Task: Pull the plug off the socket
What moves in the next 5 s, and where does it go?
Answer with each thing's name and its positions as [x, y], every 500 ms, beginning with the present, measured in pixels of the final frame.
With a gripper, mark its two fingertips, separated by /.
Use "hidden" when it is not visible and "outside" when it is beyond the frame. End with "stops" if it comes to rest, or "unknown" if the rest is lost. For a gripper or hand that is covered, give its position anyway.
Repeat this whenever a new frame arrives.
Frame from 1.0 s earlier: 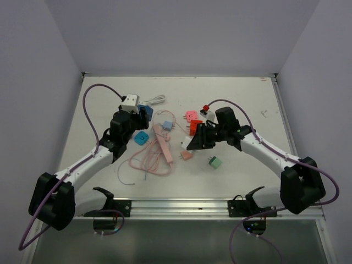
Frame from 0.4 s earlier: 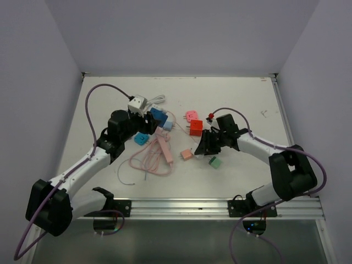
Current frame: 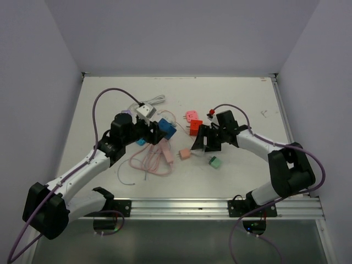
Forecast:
dark blue cube socket: [166, 129] [176, 135] [184, 140] [187, 142] [185, 139] [183, 137] [177, 132] [179, 130] [183, 128] [184, 128] [183, 131]
rounded white plug: [167, 121] [178, 127] [188, 133] [192, 135] [191, 133] [192, 131] [187, 125] [190, 122] [193, 121] [193, 120] [197, 116]
square white charger: [199, 150] [202, 148] [205, 146] stops
robot's left gripper: [158, 126]/[167, 133] [169, 134]/[176, 143] [179, 135]/[185, 145] [182, 134]/[188, 146] [178, 132]/[185, 143] [176, 131]/[183, 141] [170, 127]/[179, 136] [172, 126]/[182, 134] [175, 124]/[185, 131] stops
robot's right gripper: [192, 148]/[203, 150] [187, 124]/[199, 125] [185, 124]/[198, 126] [185, 128]/[198, 129] [188, 128]/[202, 129] [192, 127]/[206, 129] [191, 127]/[203, 130] [189, 115]/[201, 121] [191, 113]/[202, 120] [188, 114]/[198, 120] [189, 115]/[198, 120]

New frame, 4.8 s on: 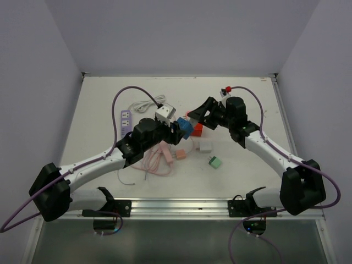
dark blue cube socket: [184, 128] [181, 137] [173, 139] [153, 128] [127, 123] [113, 123] [109, 122] [105, 114] stops
rounded white plug: [194, 120] [204, 107] [211, 109] [216, 136] [219, 146] stops
robot's left gripper: [176, 125]/[186, 131] [175, 129]/[185, 134] [166, 137]/[177, 142] [144, 125]/[156, 127] [116, 122]/[128, 119] [102, 126]/[113, 121] [100, 126]/[115, 119] [94, 120]/[112, 111] [61, 86]/[85, 75] [26, 81]/[56, 68] [31, 81]/[60, 67]
robot's right gripper: [189, 114]/[197, 120] [192, 110]/[202, 115] [207, 98]/[218, 103] [212, 140]/[224, 143] [211, 143]/[226, 146] [212, 131]/[230, 134] [214, 127]/[232, 130] [217, 123]/[235, 126] [250, 101]/[274, 104] [270, 94]/[299, 100] [272, 94]/[301, 100]

